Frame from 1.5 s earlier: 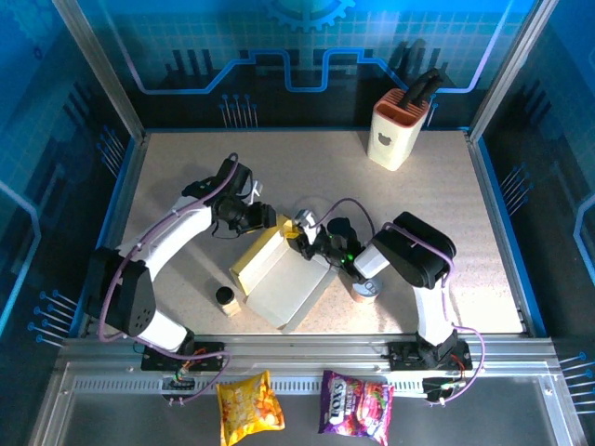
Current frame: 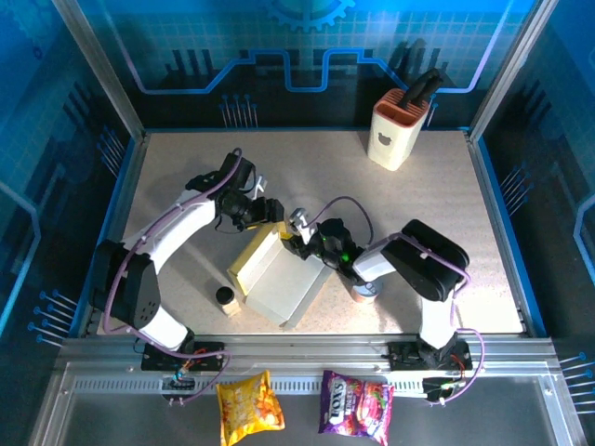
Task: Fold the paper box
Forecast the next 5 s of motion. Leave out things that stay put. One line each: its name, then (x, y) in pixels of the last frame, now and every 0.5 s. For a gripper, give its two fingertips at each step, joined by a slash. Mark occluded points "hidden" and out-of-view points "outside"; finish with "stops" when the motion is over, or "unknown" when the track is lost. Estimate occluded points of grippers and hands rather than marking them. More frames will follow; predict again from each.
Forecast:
yellow paper box: (280, 275) (280, 275) (280, 275) (284, 275) (289, 274) (290, 264) (288, 239) (290, 230) (293, 224) (297, 214) (304, 223)
robot's left gripper: (262, 224)/(281, 220) (267, 216)/(294, 217) (271, 225)/(293, 227) (274, 228)/(290, 230) (275, 228)/(286, 229) (273, 222)/(283, 223) (256, 202)/(265, 198) (260, 199)/(268, 194) (255, 197)/(268, 188) (221, 179)/(242, 172) (188, 182)/(224, 184)
robot's right gripper: (282, 235)/(290, 226) (301, 229)/(310, 220) (310, 223)/(320, 213) (312, 225)/(322, 215) (313, 227)/(323, 218) (313, 220)/(325, 210) (326, 214)/(341, 209) (323, 227)/(331, 225) (328, 224)/(328, 224) (329, 203)/(329, 202) (324, 196)/(324, 195)

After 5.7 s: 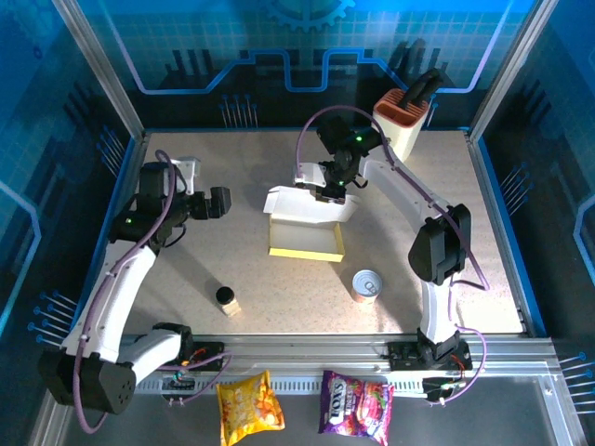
robot's left gripper: (190, 195)/(225, 195) (185, 217)/(220, 218) (174, 240)/(210, 241) (177, 240)/(213, 240) (198, 219)/(229, 219) (213, 199)/(240, 199) (231, 210)/(256, 208) (236, 201)/(258, 202) (250, 207)/(269, 211) (257, 207)/(269, 211) (262, 205)/(268, 207)
robot's right gripper: (318, 199)/(318, 198) (317, 198)/(317, 198) (317, 198)/(317, 196) (313, 204)/(314, 193) (323, 194)/(331, 177) (344, 214)/(356, 201) (339, 224)/(350, 214) (341, 212)/(351, 204) (341, 213)/(349, 208) (342, 212)/(346, 209) (342, 208)/(344, 206)

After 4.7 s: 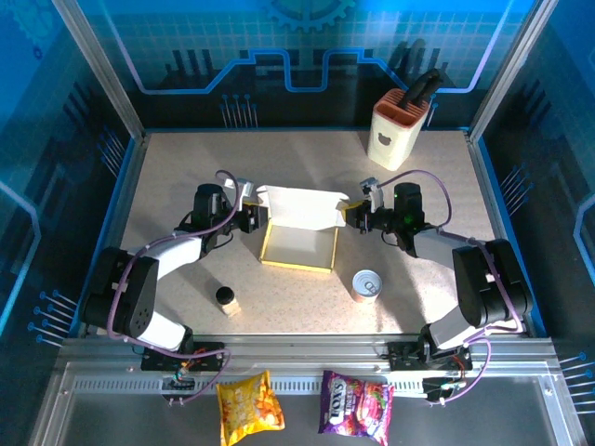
yellow paper box: (301, 229) (301, 229) (301, 226) (300, 219) (299, 215) (299, 222) stops
robot's left gripper: (259, 207)/(269, 210) (262, 205)/(268, 207) (260, 197)/(271, 202) (263, 195)/(271, 199) (263, 196)/(270, 200) (251, 191)/(267, 199) (251, 191)/(262, 198) (254, 189)/(261, 195) (255, 190)/(260, 195) (255, 190)/(263, 196) (259, 193)/(262, 196)

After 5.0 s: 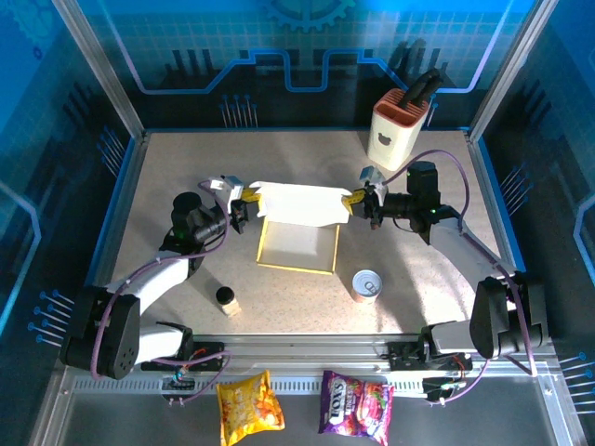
yellow paper box: (300, 227) (302, 224) (303, 221) (305, 220) (305, 212) (305, 201) (302, 198) (301, 203) (301, 205) (296, 210) (290, 215)
robot's left gripper: (259, 194)/(262, 196) (263, 193)/(265, 195) (265, 191)/(270, 193) (267, 195)/(268, 195) (270, 187)/(273, 188) (272, 174)/(274, 174) (273, 173)/(276, 173) (271, 184)/(273, 184) (270, 188)/(271, 188) (265, 197)/(269, 198) (259, 208)/(266, 210)
robot's right gripper: (344, 202)/(344, 202) (341, 196)/(342, 196) (339, 195)/(339, 195) (340, 193)/(341, 192) (341, 188)/(342, 188) (341, 176)/(341, 176) (339, 178)/(340, 178) (336, 183)/(337, 183) (337, 184)/(338, 184) (332, 193)/(333, 193) (325, 202)/(326, 202)

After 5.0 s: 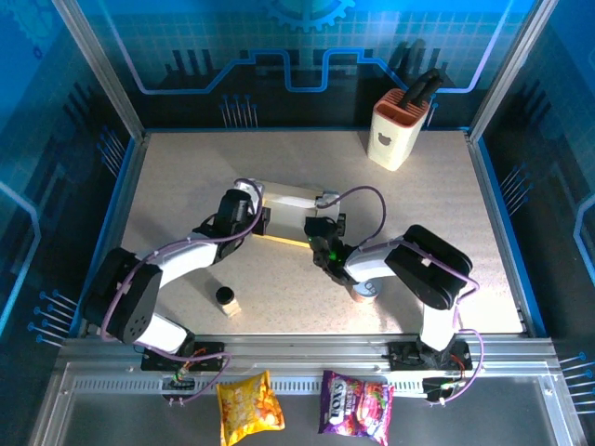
robot's left gripper: (259, 208)/(266, 210) (231, 204)/(246, 204) (247, 194)/(261, 197) (256, 188)/(257, 189) (259, 194)/(260, 194) (263, 200)/(263, 200) (265, 200)/(265, 200) (266, 207)/(266, 207) (266, 217)/(270, 217) (238, 214)/(252, 216) (267, 183)/(283, 187)
robot's right gripper: (326, 202)/(326, 202) (324, 202)/(325, 202) (324, 202)/(324, 202) (324, 202)/(325, 202) (330, 198)/(330, 198) (332, 197)/(333, 197) (333, 198)/(333, 198) (334, 203)/(334, 203) (335, 210)/(335, 210) (331, 213)/(332, 212) (330, 212)/(331, 212)

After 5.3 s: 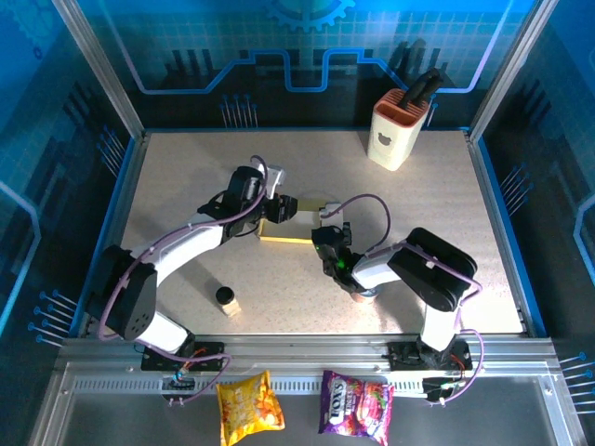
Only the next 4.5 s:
robot's left gripper: (281, 198)/(295, 203) (282, 211)/(295, 214) (282, 223)/(295, 226) (285, 222)/(297, 224) (267, 206)/(283, 208) (255, 218)/(272, 216) (259, 225)/(273, 222) (257, 226)/(270, 223) (252, 231)/(264, 229) (255, 232)/(266, 231)
robot's right gripper: (329, 214)/(331, 213) (328, 223)/(339, 220) (338, 223)/(352, 220) (327, 221)/(341, 219) (320, 206)/(336, 205) (317, 214)/(333, 214) (313, 220)/(327, 221) (315, 220)/(326, 221) stops

